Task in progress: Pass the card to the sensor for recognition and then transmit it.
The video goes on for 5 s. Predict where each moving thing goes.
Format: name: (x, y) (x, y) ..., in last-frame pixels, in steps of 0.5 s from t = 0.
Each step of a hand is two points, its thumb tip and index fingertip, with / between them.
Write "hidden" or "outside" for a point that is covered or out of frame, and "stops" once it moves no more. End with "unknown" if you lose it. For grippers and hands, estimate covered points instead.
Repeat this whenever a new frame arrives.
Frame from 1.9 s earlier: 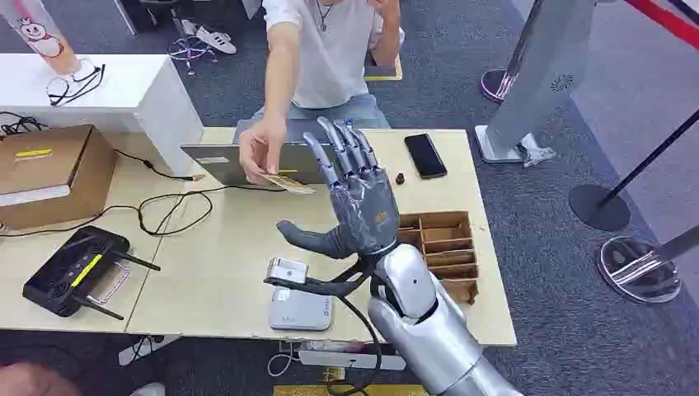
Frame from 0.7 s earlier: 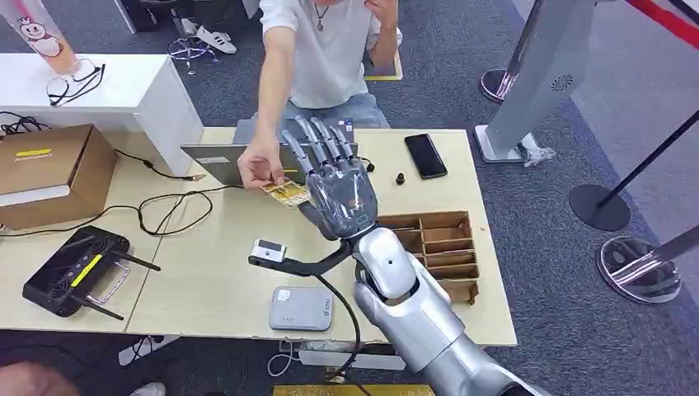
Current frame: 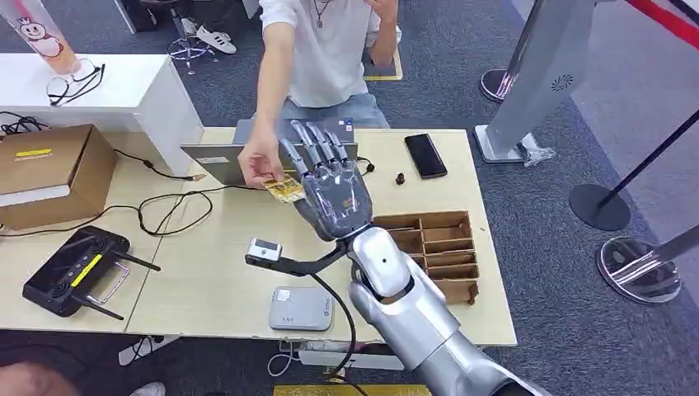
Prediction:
gold printed card: (285, 189) (281, 179) (280, 179) (277, 182) (267, 201) (256, 232) (261, 260) (273, 280) (281, 291) (288, 295) (295, 295)
robot hand: (297, 201)/(282, 140) (293, 184)/(290, 170) (292, 183)/(290, 170) (289, 185)/(287, 171) (281, 201)/(280, 185) (272, 223)/(270, 210) (275, 246)/(271, 235) (286, 266)/(282, 252) (293, 277)/(289, 261) (297, 280)/(295, 263) (302, 279)/(300, 263)
human hand on the left: (278, 177)/(266, 183) (275, 168)/(264, 177) (252, 117)/(247, 135) (277, 48)/(271, 64) outside outside (312, 0)/(319, 3) (316, 48)/(315, 57) (324, 96)/(320, 107) (328, 106)/(323, 116) (327, 106)/(322, 116)
human hand on the right: (374, 3)/(369, 0) (375, 2)/(371, 0) outside outside (320, 66)/(312, 72) (317, 91)/(310, 98) (317, 110)/(311, 117) (327, 110)/(321, 117) (334, 107)/(329, 115) stops

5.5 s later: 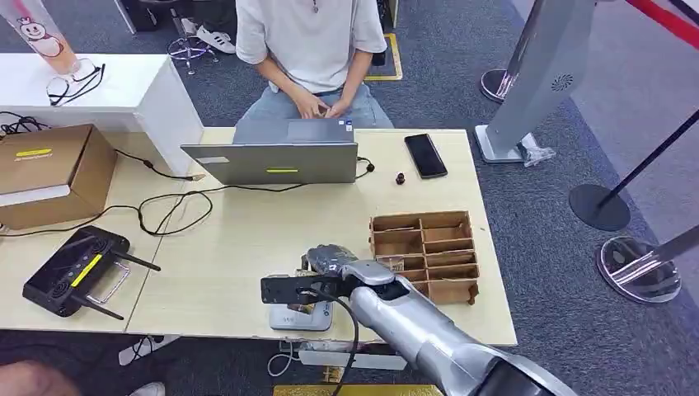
gold printed card: (303, 295) (302, 297) (302, 299) (301, 299) (301, 299) (301, 296) (296, 284) (282, 254) (286, 194) (299, 173) (311, 152)
robot hand: (306, 279)/(305, 263) (305, 281)/(304, 264) (305, 283)/(304, 266) (305, 283)/(303, 267) (305, 283)/(303, 266) (304, 281)/(302, 264) (300, 273)/(297, 257) (290, 246)/(287, 232) (303, 194)/(300, 180) (318, 177)/(317, 165) (331, 160)/(333, 149)
human hand on the left: (327, 106)/(320, 116) (324, 101)/(317, 113) (321, 95)/(315, 110) (321, 94)/(314, 110) (322, 95)/(315, 111) (322, 102)/(315, 113) (320, 107)/(314, 115) (320, 98)/(313, 111) (323, 100)/(316, 113) (308, 66)/(307, 82) (292, 55)/(286, 74)

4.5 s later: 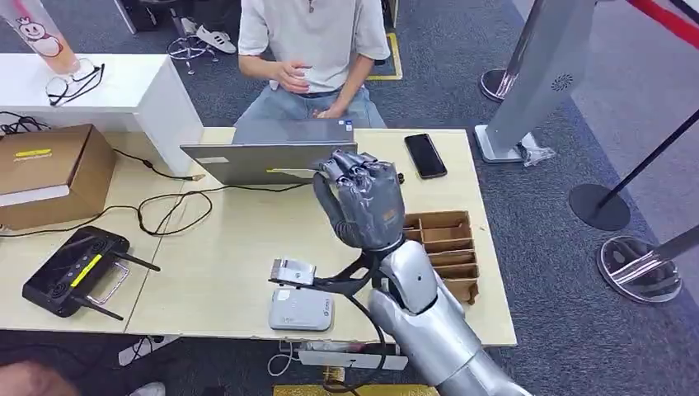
gold printed card: (299, 173) (311, 152) (299, 147) (287, 143) (274, 140) (266, 143) (280, 97) (329, 66) (322, 110) stops
robot hand: (318, 177)/(317, 165) (331, 160)/(333, 149) (317, 155)/(318, 143) (303, 150)/(303, 138) (289, 147)/(289, 133) (271, 167)/(272, 102) (253, 186)/(266, 102) (239, 202)/(250, 116) (236, 201)/(251, 109) (236, 222)/(247, 131) (263, 231)/(274, 145)
human hand on the left: (308, 66)/(307, 82) (292, 55)/(286, 74) (284, 83)/(278, 100) (276, 112)/(270, 125) (265, 136)/(260, 148) (250, 139)/(249, 152) (271, 95)/(266, 108) (321, 70)/(317, 79) (318, 105)/(313, 113) (321, 109)/(313, 115) (324, 109)/(316, 116)
human hand on the right: (324, 112)/(317, 116) (332, 112)/(325, 116) (336, 112)/(330, 118) (339, 113)/(334, 120) (343, 114)/(339, 121) (347, 117)/(343, 125) (346, 116)/(342, 124) (340, 113)/(334, 119) (331, 109)/(325, 115) stops

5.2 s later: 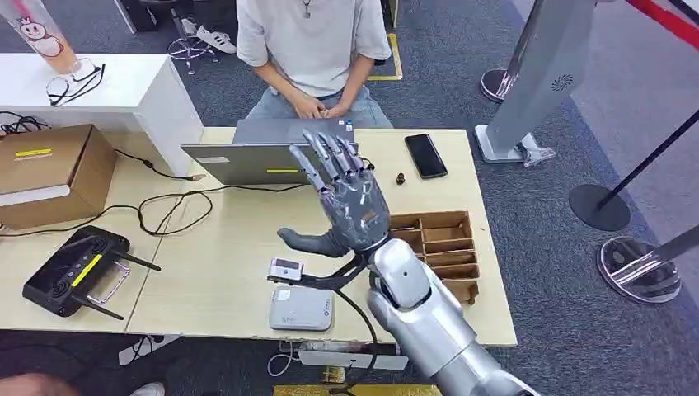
robot hand: (281, 232)/(293, 149) (335, 246)/(340, 179) (382, 251)/(372, 192) (410, 256)/(393, 197) (419, 255)/(401, 196) (425, 252)/(404, 195) (421, 249)/(404, 207) (401, 246)/(389, 221) (389, 243)/(373, 215) (388, 240)/(371, 211) (393, 241)/(380, 213)

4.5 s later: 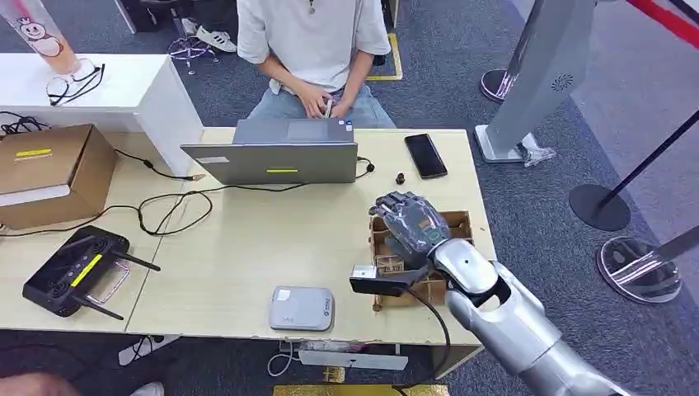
gold printed card: (395, 230) (395, 230) (395, 230) (397, 233) (402, 244) stops
brown compartment organizer: (424, 258) (424, 258) (424, 258) (425, 261) (431, 274) stops
robot hand: (388, 240)/(371, 211) (393, 241)/(380, 213) (399, 242)/(388, 214) (413, 240)/(402, 215) (417, 236)/(410, 221) (416, 237)/(409, 223) (419, 235)/(413, 221) (427, 249)/(417, 217) (435, 264)/(421, 213) (430, 275)/(411, 213) (407, 273)/(385, 218)

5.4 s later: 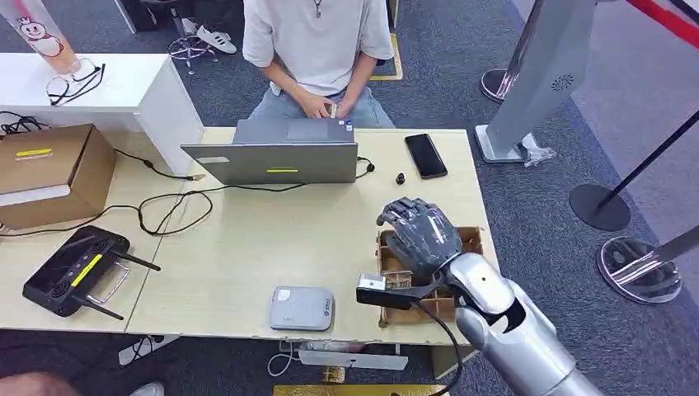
gold printed card: hidden hidden (402, 245) (402, 245) (402, 245) (402, 245) (400, 245) (399, 245) (396, 244) (402, 226) (391, 202)
robot hand: (390, 241)/(379, 221) (391, 242)/(383, 226) (392, 251)/(379, 221) (399, 257)/(392, 233) (401, 257)/(393, 231) (403, 254)/(395, 230) (404, 252)/(397, 232) (405, 250)/(399, 235) (404, 246)/(399, 234) (413, 224)/(404, 213) (405, 203)/(396, 191)
human hand on the left: (332, 103)/(328, 115) (332, 103)/(328, 115) (332, 103)/(328, 115) (332, 103)/(328, 115) (332, 103)/(328, 115) (332, 103)/(328, 115) (332, 103)/(328, 115) (333, 103)/(328, 115) (333, 103)/(329, 115) (330, 89)/(327, 107) (317, 97)/(327, 110)
human hand on the right: (340, 106)/(335, 116) (340, 106)/(335, 116) (340, 106)/(335, 116) (340, 106)/(335, 116) (340, 106)/(335, 116) (340, 106)/(335, 116) (340, 106)/(336, 116) (340, 106)/(336, 116) (341, 106)/(336, 116) (341, 106)/(337, 116) (364, 63)/(347, 93)

